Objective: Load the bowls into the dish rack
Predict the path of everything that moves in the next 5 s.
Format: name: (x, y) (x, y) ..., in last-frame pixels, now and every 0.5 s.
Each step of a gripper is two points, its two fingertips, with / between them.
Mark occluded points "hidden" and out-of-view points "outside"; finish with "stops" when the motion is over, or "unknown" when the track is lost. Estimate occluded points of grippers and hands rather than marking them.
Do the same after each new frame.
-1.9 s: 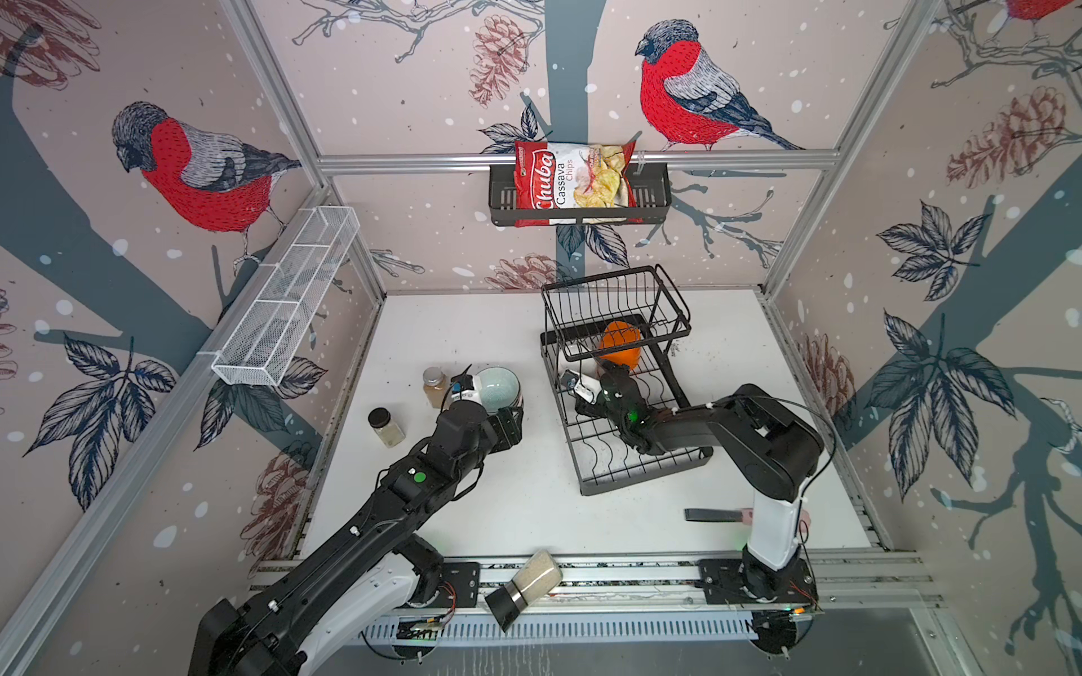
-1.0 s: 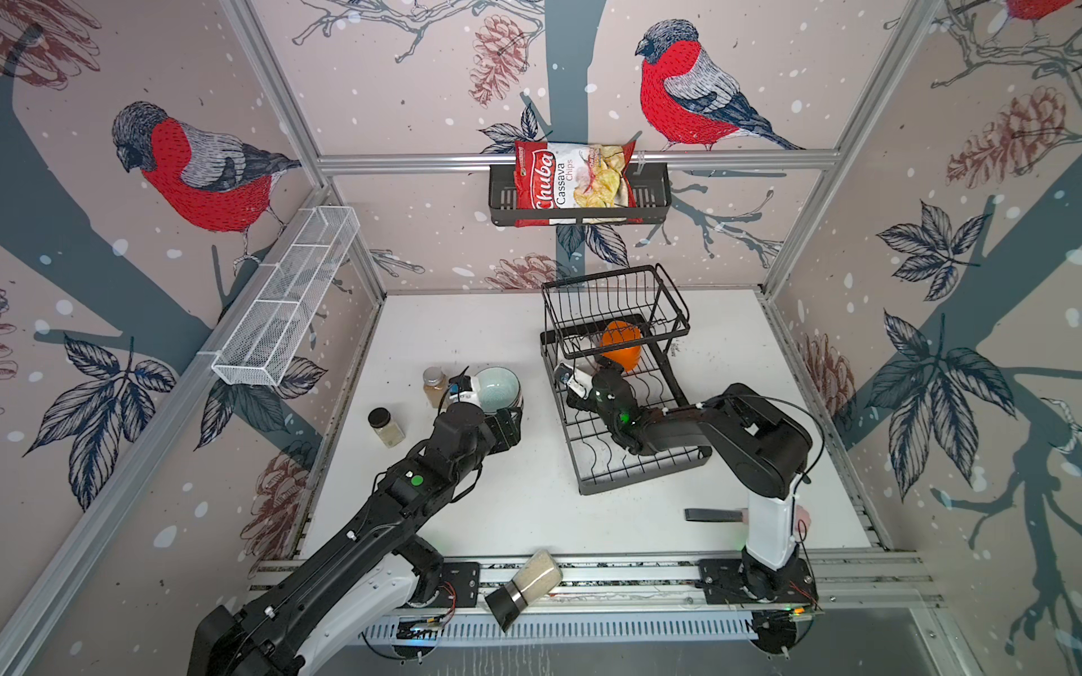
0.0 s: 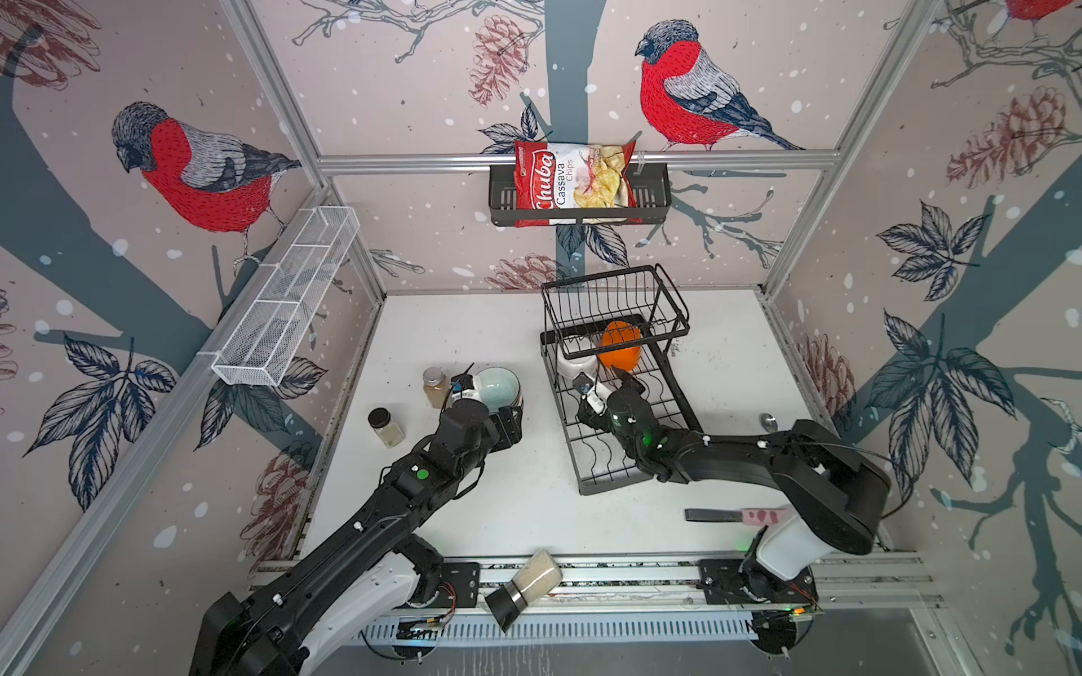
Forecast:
robot's left gripper: (493, 418)/(520, 410) (491, 414)/(518, 405) (484, 409)/(514, 399) (467, 410)/(499, 396) (458, 407)/(488, 396) (462, 401)/(481, 396) (467, 398)/(475, 396) stops
robot's right gripper: (583, 396)/(612, 368) (598, 379)/(639, 359) (611, 370)/(657, 359) (606, 368)/(650, 361) (598, 385)/(640, 375) (595, 394)/(635, 382) (589, 397)/(629, 384) (587, 398)/(627, 386) stops

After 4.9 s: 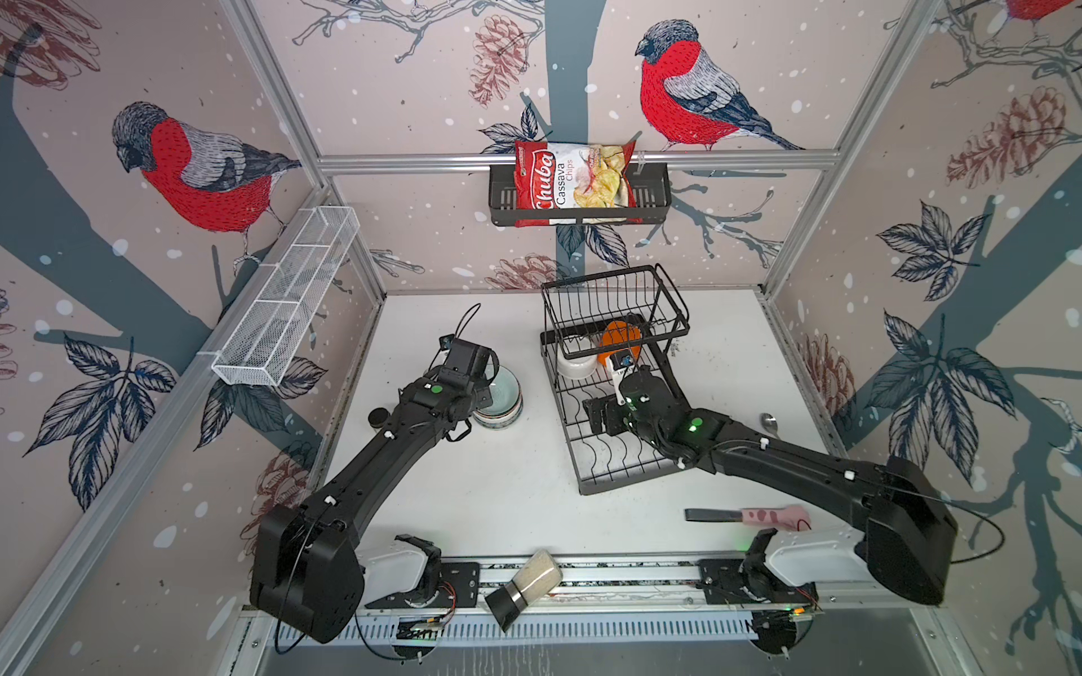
robot's right gripper: (584, 403)/(623, 391) (582, 406)/(620, 393) (579, 405)/(617, 392) (577, 406)/(614, 393) (566, 405)/(600, 391) (548, 405)/(576, 392) (523, 407)/(548, 395) (514, 400)/(536, 392) (516, 394)/(533, 388) (514, 391)/(526, 387) (517, 385)/(519, 385)

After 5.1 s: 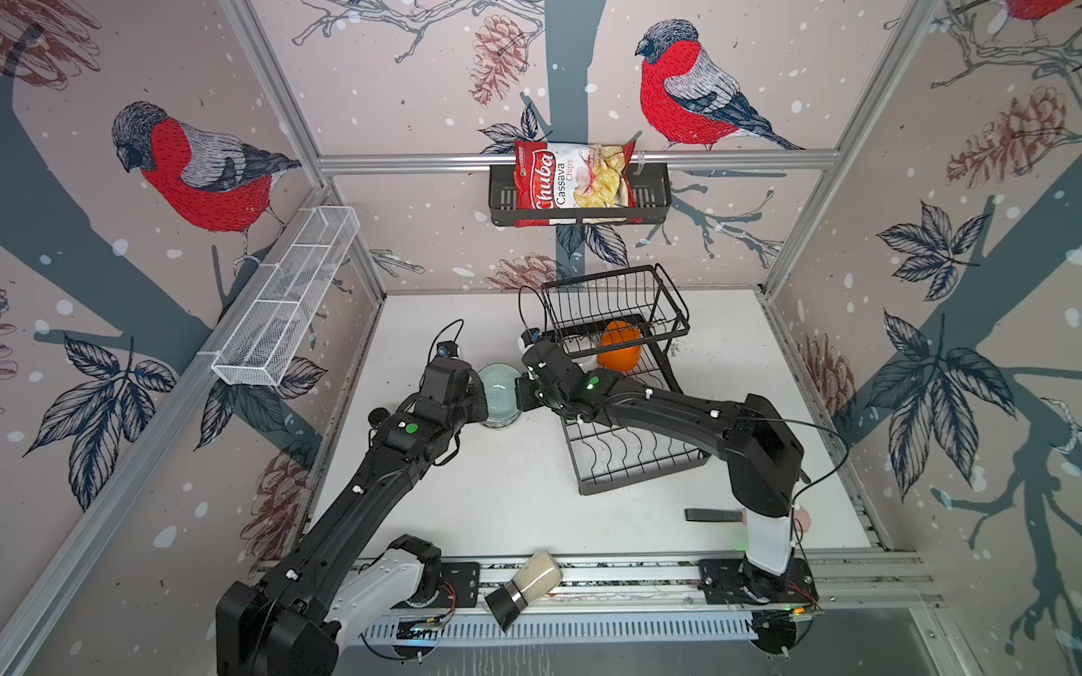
pale green bowl: (500, 390) (500, 397) (513, 410) (561, 422) (604, 410) (636, 405) (641, 402) (640, 394) (639, 387) (639, 380) (639, 375)
robot's left gripper: (472, 392)/(474, 391) (450, 391)/(493, 384) (455, 385)/(497, 377) (476, 387)/(517, 381) (512, 402)/(552, 401) (521, 406)/(560, 407) stops
robot's right gripper: (517, 384)/(518, 384) (518, 390)/(520, 389) (533, 400)/(535, 399) (582, 413)/(584, 412) (626, 402)/(629, 401) (659, 392)/(662, 392) (666, 386)/(669, 386) (666, 382)/(669, 382) stops

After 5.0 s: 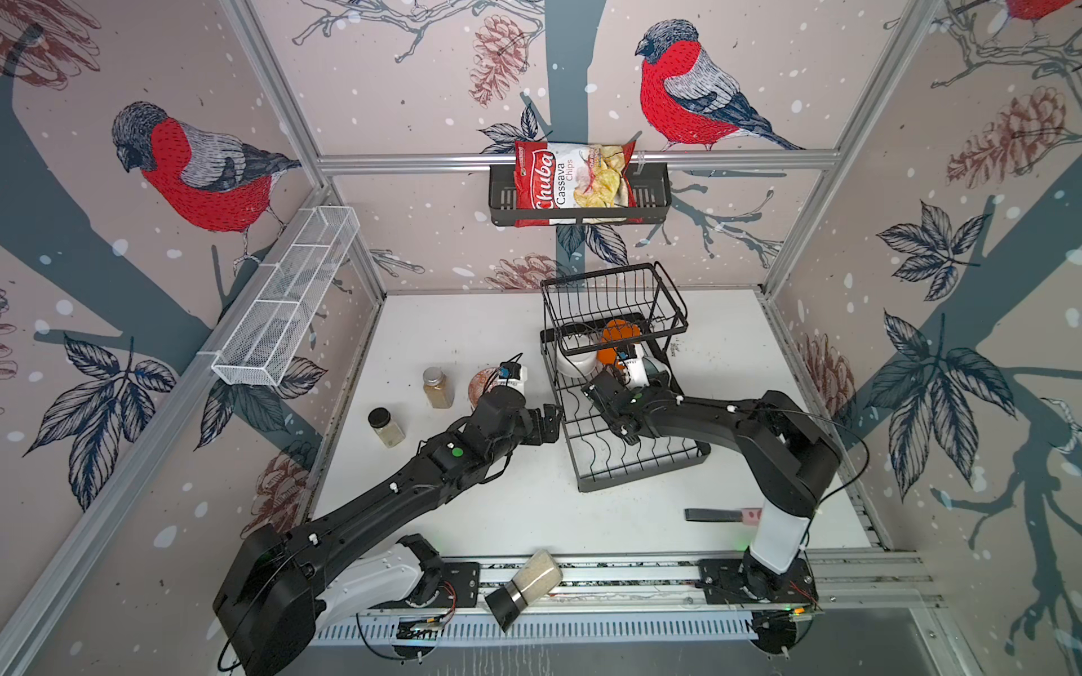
robot's right gripper: (664, 374)/(666, 374) (663, 372)/(665, 371) (661, 372)/(663, 372) (657, 372)/(659, 371) (651, 375)/(653, 374) (644, 378)/(653, 378) (631, 379)/(663, 376) (625, 386)/(665, 380) (620, 392)/(662, 385) stops

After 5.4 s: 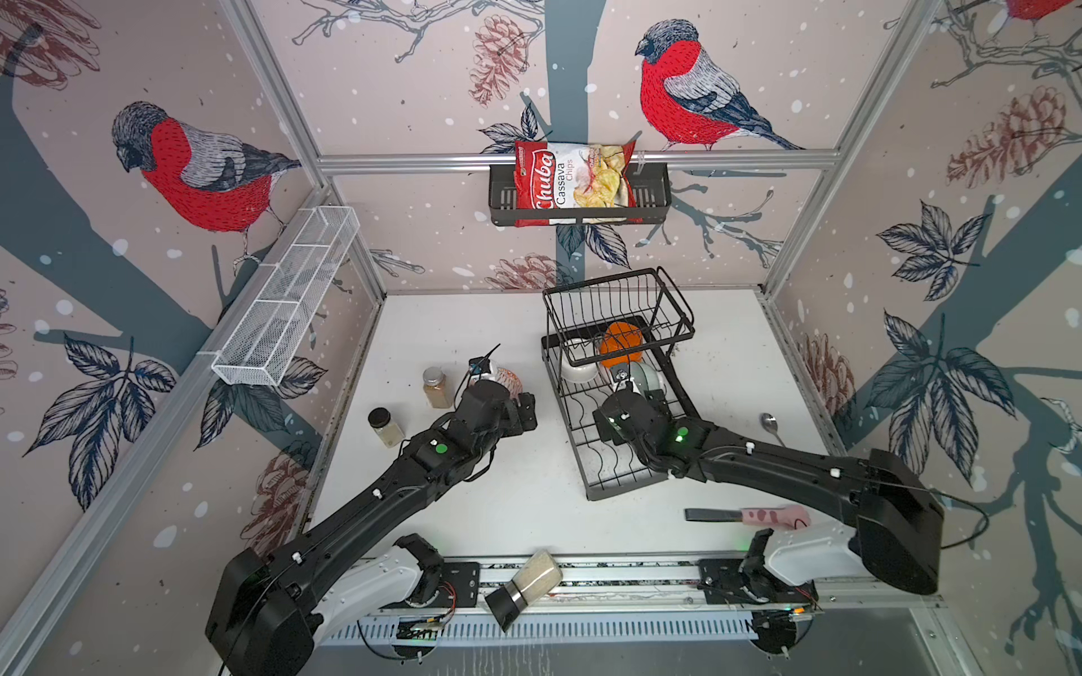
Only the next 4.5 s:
red patterned bowl: (497, 395) (497, 395) (497, 395) (497, 395) (497, 395) (499, 395) (502, 395) (511, 390) (528, 397) (546, 412)
robot's left gripper: (493, 405)/(533, 398) (470, 401)/(508, 389) (464, 404)/(493, 397) (466, 400)/(486, 396) (469, 401)/(482, 399) (476, 393)/(478, 392) (473, 393)/(475, 392) (475, 389)/(477, 389) (495, 392)/(497, 391) (527, 415)/(529, 415)
robot's right gripper: (601, 409)/(643, 395) (583, 428)/(621, 404) (577, 435)/(614, 410) (571, 437)/(607, 412) (567, 437)/(603, 412) (565, 435)/(602, 410) (565, 434)/(602, 409) (565, 425)/(605, 403) (569, 413)/(608, 396) (579, 406)/(616, 393)

